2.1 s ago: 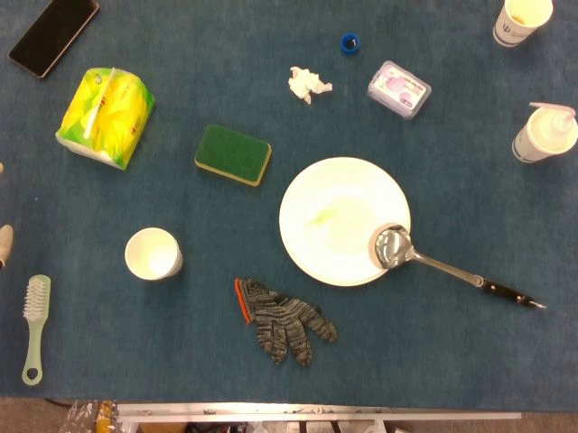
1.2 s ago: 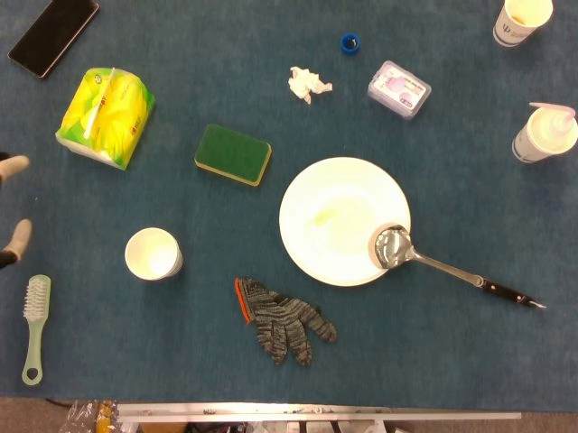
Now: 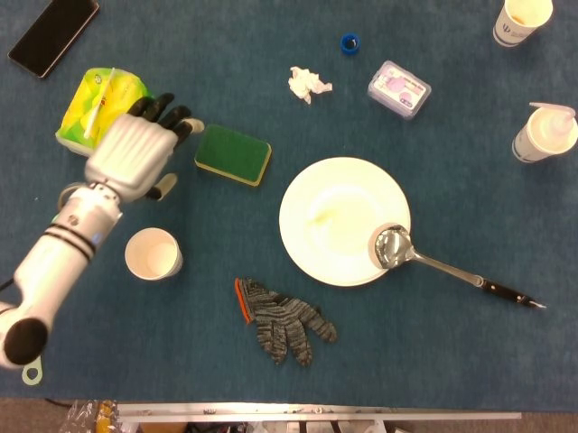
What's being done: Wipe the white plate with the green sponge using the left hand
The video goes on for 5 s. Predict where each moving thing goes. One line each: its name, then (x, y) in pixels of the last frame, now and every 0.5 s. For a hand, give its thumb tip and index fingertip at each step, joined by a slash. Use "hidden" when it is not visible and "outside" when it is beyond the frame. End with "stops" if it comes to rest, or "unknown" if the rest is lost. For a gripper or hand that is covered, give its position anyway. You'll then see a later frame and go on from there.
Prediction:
green sponge: (233, 155) (233, 155) (233, 155) (233, 156) (236, 158) (248, 161) (279, 191) (298, 198) (306, 200) (312, 203) (315, 193)
five-fingered robot hand: (172, 178)/(201, 126) (186, 174)/(210, 122) (196, 172)/(219, 118) (202, 174)/(224, 120) (210, 176)/(228, 123) (218, 177)/(241, 125) (247, 200)/(281, 157) (269, 204)/(306, 166) (277, 205)/(317, 171) (284, 207)/(327, 176) (288, 199)/(331, 169)

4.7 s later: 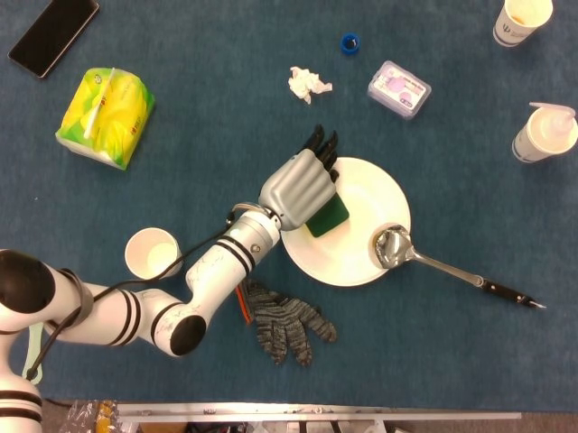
green sponge: (317, 200) (313, 189) (311, 196) (308, 191) (303, 188) (312, 204) (311, 195) (313, 199) (317, 211) (307, 192) (277, 171)
five-fingered robot hand: (290, 206)/(334, 175) (286, 195)/(330, 164) (284, 202)/(328, 172) (281, 198)/(325, 169) (275, 194)/(321, 163) (285, 210)/(331, 181) (284, 202)/(329, 171) (286, 206)/(332, 176) (290, 217)/(336, 189) (279, 199)/(324, 168) (248, 180)/(288, 141)

